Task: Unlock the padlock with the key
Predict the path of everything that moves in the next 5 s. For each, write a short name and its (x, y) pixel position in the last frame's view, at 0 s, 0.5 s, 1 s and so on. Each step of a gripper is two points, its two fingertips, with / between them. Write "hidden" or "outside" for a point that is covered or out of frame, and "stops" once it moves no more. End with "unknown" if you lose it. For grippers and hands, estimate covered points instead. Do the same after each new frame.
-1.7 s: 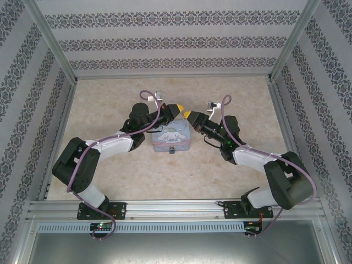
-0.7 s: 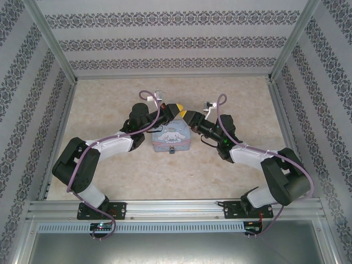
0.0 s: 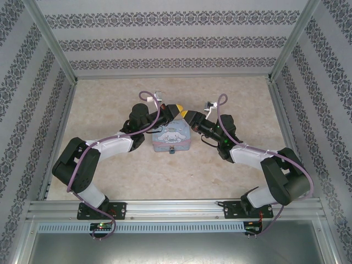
small silver key: (182, 112) (182, 113) (181, 113) (181, 114) (181, 116) (181, 119) (180, 122) (178, 124) stops
robot's left gripper: (182, 108)/(182, 108) (182, 108)/(182, 108) (182, 108)/(182, 108) (181, 108)/(181, 108) (180, 110)/(180, 110) (165, 115)/(173, 108) (151, 144)/(166, 141) (162, 156)/(175, 157) (165, 152)/(178, 155) (168, 148)/(180, 152) (172, 145)/(183, 147)
robot's right gripper: (182, 113)/(183, 116) (182, 113)/(183, 114) (182, 114)/(183, 116) (183, 114)/(183, 115) (183, 116)/(183, 116) (184, 118)/(184, 118) (181, 122)/(182, 122) (178, 127)/(178, 127) (177, 126)/(177, 126) (177, 124)/(177, 124) (177, 123)/(177, 123)

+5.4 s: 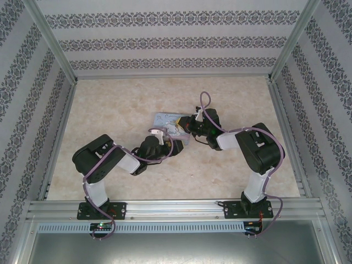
small silver key: (175, 124) (175, 124) (175, 124) (175, 124) (176, 124) (177, 127) (180, 142) (181, 154) (180, 150) (179, 147) (179, 145)
robot's left gripper: (174, 144)/(183, 143) (172, 145)/(177, 144) (172, 145)/(176, 144) (174, 145)/(175, 144) (174, 144)/(175, 144) (174, 145)/(175, 145) (172, 145)/(173, 144) (172, 143)/(173, 142) (174, 141)/(174, 140) stops
robot's right gripper: (177, 122)/(177, 122) (177, 122)/(177, 122) (177, 122)/(177, 122) (176, 122)/(177, 122) (176, 121)/(177, 122) (179, 119)/(179, 119) (180, 143)/(181, 144) (182, 154)/(182, 154) (181, 152)/(181, 152) (181, 146)/(181, 146) (182, 144)/(182, 144)

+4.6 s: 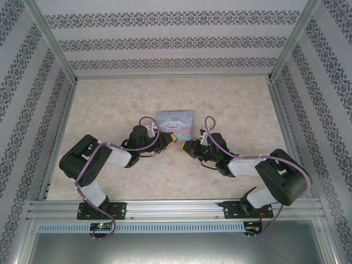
light blue cartoon tin box: (175, 126) (175, 126) (174, 126) (174, 125) (173, 124) (172, 123) (171, 121) (169, 120) stops
small blue padlock: (175, 140) (175, 140) (175, 139) (175, 138) (174, 137) (174, 136) (173, 135) (172, 133) stops
small silver key: (179, 146) (179, 144) (179, 143) (178, 141) (178, 140) (178, 138) (177, 137) (176, 135) stops
robot's left gripper: (175, 139)/(175, 138) (175, 139)/(175, 139) (174, 139)/(175, 139) (174, 139)/(174, 138) (174, 137)/(174, 136) (173, 136)/(173, 135) (172, 134)/(173, 134) stops
robot's right gripper: (182, 146)/(182, 146) (181, 143)/(181, 143) (180, 142)/(180, 142) (179, 141)/(180, 141) (179, 139)/(179, 139) (180, 136)/(180, 137) (178, 136)/(178, 136) (178, 134)/(178, 135) (176, 132)/(176, 133) stops

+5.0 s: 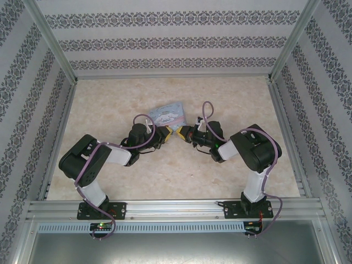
light blue cartoon tin box: (168, 118) (167, 118) (165, 117) (164, 117) (164, 119) (170, 124) (174, 127) stops
small blue padlock: (172, 131) (171, 131) (170, 131) (169, 131) (169, 133) (173, 138) (175, 141) (175, 142) hidden hidden hidden
small silver key: (175, 133) (174, 132) (173, 132) (171, 132) (171, 134) (175, 140) (177, 145) (177, 146) hidden hidden hidden
robot's left gripper: (172, 132)/(172, 131) (171, 131)/(171, 130) (170, 131)/(170, 131) (169, 132)/(170, 132) (168, 132)/(169, 132) (175, 138)/(175, 137) (175, 141)/(176, 141) stops
robot's right gripper: (177, 131)/(177, 131) (174, 131)/(174, 131) (173, 131)/(173, 131) (171, 131)/(172, 132) (170, 131)/(171, 135) (178, 137)/(180, 145) (176, 140)/(179, 146) (180, 149)/(187, 151) (179, 153)/(187, 148) (176, 152)/(182, 146) (178, 148)/(184, 143)

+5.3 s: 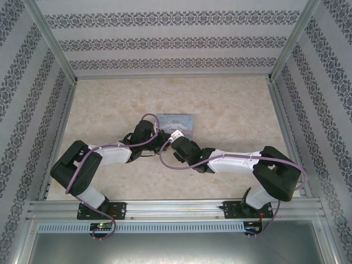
robot's left gripper: (175, 142)/(176, 141) (175, 142)/(176, 141) (175, 142)/(175, 141) (173, 146)/(174, 145) (170, 149)/(173, 147) (161, 153)/(172, 146) (158, 147)/(171, 139) (148, 133)/(163, 125) (142, 134)/(157, 127) stops
robot's right gripper: (179, 147)/(183, 143) (178, 145)/(180, 144) (176, 147)/(183, 142) (176, 152)/(187, 148) (172, 147)/(182, 148) (173, 141)/(183, 144) (176, 130)/(185, 134) (177, 141)/(184, 141) (172, 144)/(179, 144) (169, 146)/(175, 146) (174, 147)/(175, 146)

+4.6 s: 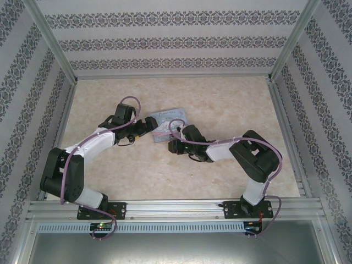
small blue padlock: hidden hidden (176, 140) (177, 140) (177, 139) (178, 138) (179, 131) (186, 134) (198, 139) (203, 141) (203, 141)
small silver key: hidden hidden hidden hidden hidden hidden hidden (186, 141) (193, 143) (198, 146) (198, 146)
robot's left gripper: (142, 134)/(156, 126) (142, 135)/(157, 127) (142, 130)/(158, 125) (145, 134)/(163, 132) (146, 134)/(165, 133) (147, 134)/(165, 132) (149, 133)/(166, 131) (151, 132)/(168, 130) (150, 136)/(168, 134) (149, 133)/(167, 131) (122, 121)/(143, 119)
robot's right gripper: (169, 146)/(175, 146) (174, 146)/(175, 146) (176, 146)/(177, 146) (177, 146)/(177, 146) (174, 147)/(174, 148) (174, 145)/(174, 145) (176, 134)/(177, 135) (184, 134)/(184, 135) (196, 142)/(197, 143) (207, 143)/(212, 150) (228, 114)/(242, 125)

